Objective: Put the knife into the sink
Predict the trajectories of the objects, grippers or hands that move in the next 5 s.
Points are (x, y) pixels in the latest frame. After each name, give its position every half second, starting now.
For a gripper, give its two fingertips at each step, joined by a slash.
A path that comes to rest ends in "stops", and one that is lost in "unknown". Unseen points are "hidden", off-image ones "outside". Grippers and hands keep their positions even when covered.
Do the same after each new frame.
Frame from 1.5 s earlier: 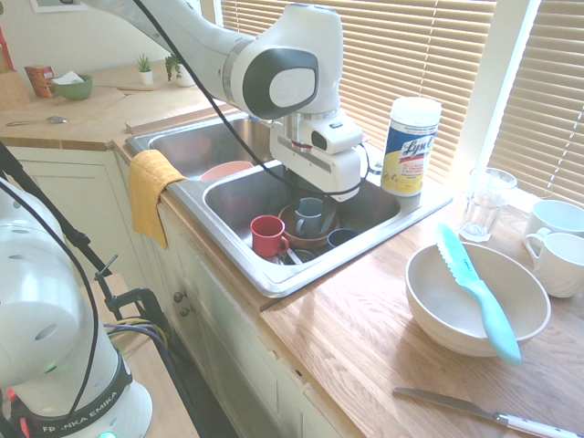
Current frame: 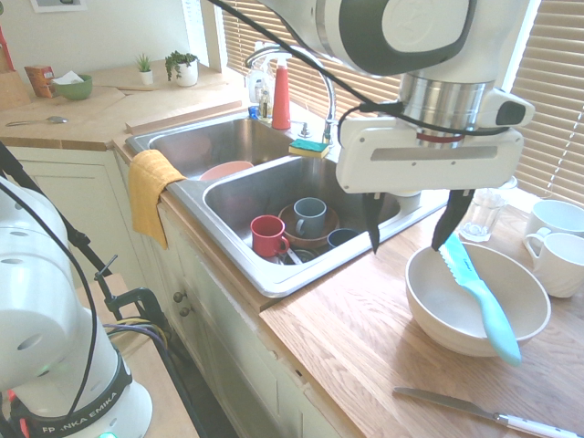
light blue plastic knife: (478, 292) (479, 292) (480, 292) (482, 291) (482, 291) (481, 284) (473, 229) (410, 194) (324, 190) (298, 209) (300, 228)
gripper: (427, 242)/(370, 243) (506, 281)/(450, 286) (523, 288)/(466, 289) (509, 293)/(466, 293) (493, 303)/(469, 302) (487, 297)/(476, 297) (489, 253)/(477, 252) (413, 203)/(405, 200) (326, 193)/(319, 191) (304, 214)/(299, 212) (308, 240)/(304, 238)

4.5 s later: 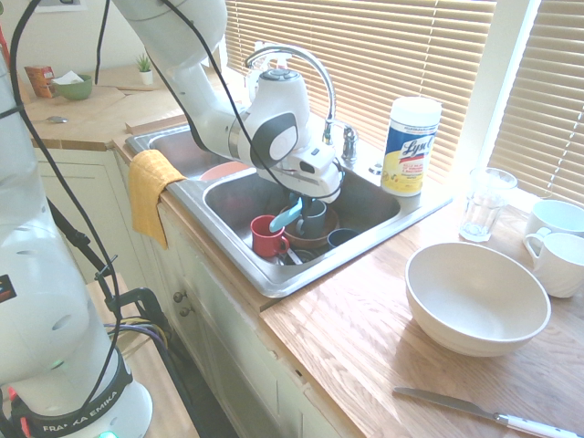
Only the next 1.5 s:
light blue plastic knife: (298, 208) (300, 226) (302, 245) (304, 259)
gripper: (305, 213)/(299, 210) (308, 239)/(304, 236) (304, 256)/(300, 254) (307, 259)/(298, 253)

